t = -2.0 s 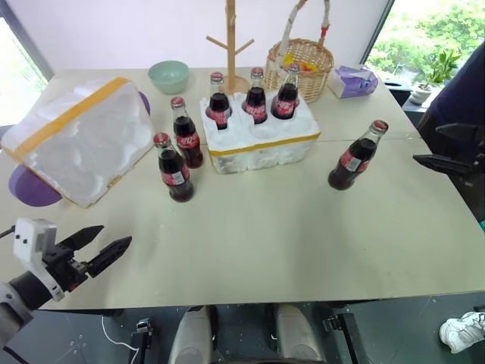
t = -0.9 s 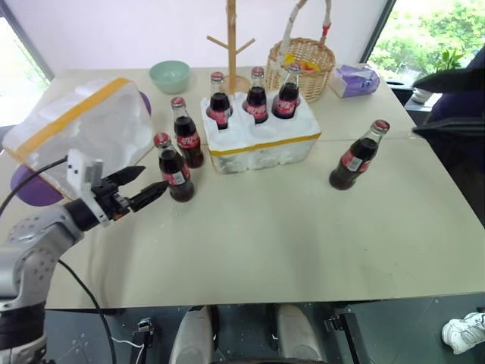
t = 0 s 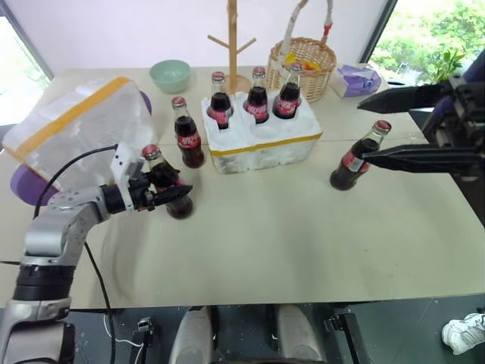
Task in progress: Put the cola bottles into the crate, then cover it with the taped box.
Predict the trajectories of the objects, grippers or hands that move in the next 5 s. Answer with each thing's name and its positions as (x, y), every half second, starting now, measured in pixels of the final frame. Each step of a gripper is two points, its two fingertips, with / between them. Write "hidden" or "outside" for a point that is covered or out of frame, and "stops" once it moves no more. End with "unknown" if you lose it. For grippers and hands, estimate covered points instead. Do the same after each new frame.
glass cola bottle: (169, 184) (239, 99) (265, 102) (270, 114) (276, 117) (274, 117) (274, 118) (279, 118) (279, 118) (281, 118) (274, 118)
glass cola bottle: (187, 136) (194, 133) (195, 132) (192, 133) (197, 131) (196, 132) (196, 132) (183, 105) (230, 102) (241, 120) (235, 124)
glass cola bottle: (358, 158) (365, 159) (368, 159) (365, 159) (368, 159) (366, 159) (365, 158) (371, 161) (371, 161) (372, 162) (365, 160)
white foam box with yellow tape: (80, 140) (88, 136) (90, 134) (87, 135) (92, 134) (91, 134) (90, 134) (95, 130) (93, 131) (97, 131) (92, 135)
left gripper: (171, 174)/(193, 187) (247, 88)/(271, 97) (271, 98)/(290, 105) (272, 104)/(293, 119) (191, 117)/(219, 131) (181, 125)/(207, 136) (192, 130)/(213, 140) (186, 111)/(208, 121) (231, 108)/(249, 117) (238, 114)/(257, 131) (214, 107)/(222, 134)
right gripper: (357, 106)/(361, 156) (357, 100)/(352, 146) (362, 104)/(349, 144) (361, 110)/(344, 145) (355, 114)/(337, 147) (352, 113)/(334, 145) (346, 120)/(332, 152) (342, 130)/(330, 165) (348, 128)/(331, 160) (360, 135)/(340, 165) (399, 165)/(375, 188)

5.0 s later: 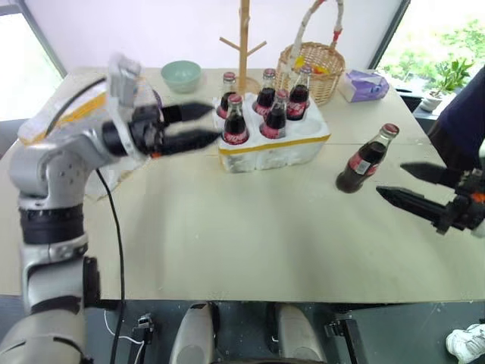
glass cola bottle: (274, 118) (274, 118) (274, 118) (270, 117) (269, 116) (269, 115) (263, 115) (260, 115) (265, 115) (267, 115) (269, 115)
glass cola bottle: (235, 124) (235, 124) (235, 124) (231, 123) (228, 123) (228, 121) (222, 122) (219, 122) (224, 121) (226, 121) (228, 121)
glass cola bottle: (365, 160) (365, 160) (365, 160) (355, 138) (313, 77) (308, 102) (299, 111) (294, 110) (300, 110) (302, 111) (304, 111)
white foam box with yellow tape: (92, 135) (92, 135) (90, 136) (86, 137) (82, 137) (80, 136) (77, 139) (72, 140) (79, 138) (85, 135) (89, 55)
left gripper: (214, 107)/(222, 134) (252, 157)/(261, 190) (252, 153)/(263, 186) (246, 147)/(258, 179) (224, 132)/(239, 161) (197, 130)/(215, 158) (136, 129)/(155, 162) outside (27, 171)/(48, 197) (43, 171)/(55, 186) (54, 107)/(66, 118)
right gripper: (399, 165)/(375, 188) (381, 168)/(352, 174) (368, 155)/(343, 162) (353, 133)/(331, 138) (309, 78)/(288, 85) (310, 103)/(291, 112) (355, 87)/(336, 113) (365, 64)/(363, 104) (359, 82)/(352, 120) (365, 95)/(355, 133) (368, 105)/(355, 140)

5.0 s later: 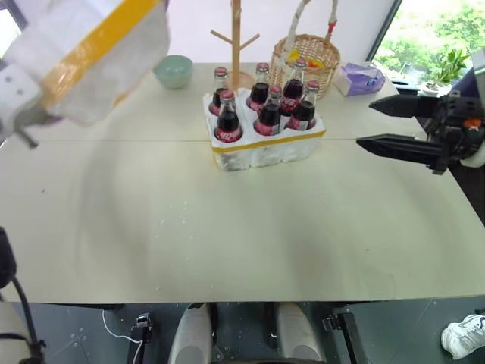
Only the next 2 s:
white foam box with yellow tape: (89, 50) (220, 4) (273, 61) (278, 81) (271, 96)
left gripper: (55, 102)/(67, 114) (152, 13)/(159, 22) (200, 63)/(205, 72) (209, 75)/(213, 85) (188, 125)/(188, 149)
right gripper: (368, 105)/(355, 140) (372, 106)/(355, 138) (380, 105)/(361, 135) (381, 105)/(360, 133) (382, 113)/(361, 141)

